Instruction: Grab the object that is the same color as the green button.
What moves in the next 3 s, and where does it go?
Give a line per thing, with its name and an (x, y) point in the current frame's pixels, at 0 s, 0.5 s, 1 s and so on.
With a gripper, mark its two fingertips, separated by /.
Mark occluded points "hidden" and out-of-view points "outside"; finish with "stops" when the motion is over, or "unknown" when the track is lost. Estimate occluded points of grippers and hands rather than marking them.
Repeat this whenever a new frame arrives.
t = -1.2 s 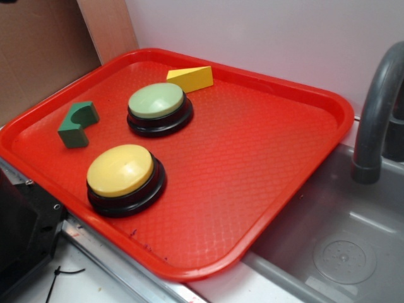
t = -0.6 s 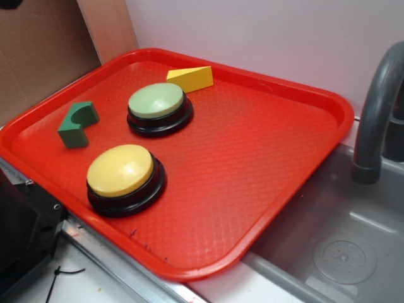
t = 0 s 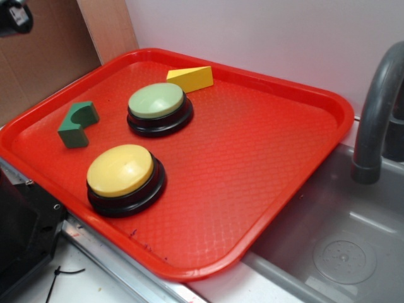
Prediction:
green arch block: (78, 124) (78, 124) (78, 124) (77, 125) (75, 127) (68, 98) (60, 35)
robot's right gripper: outside/(21, 24) outside/(39, 71) (33, 114)/(79, 109) (62, 132)/(104, 125) (71, 136)/(98, 132) (65, 123)/(87, 122) (56, 46)/(79, 45)

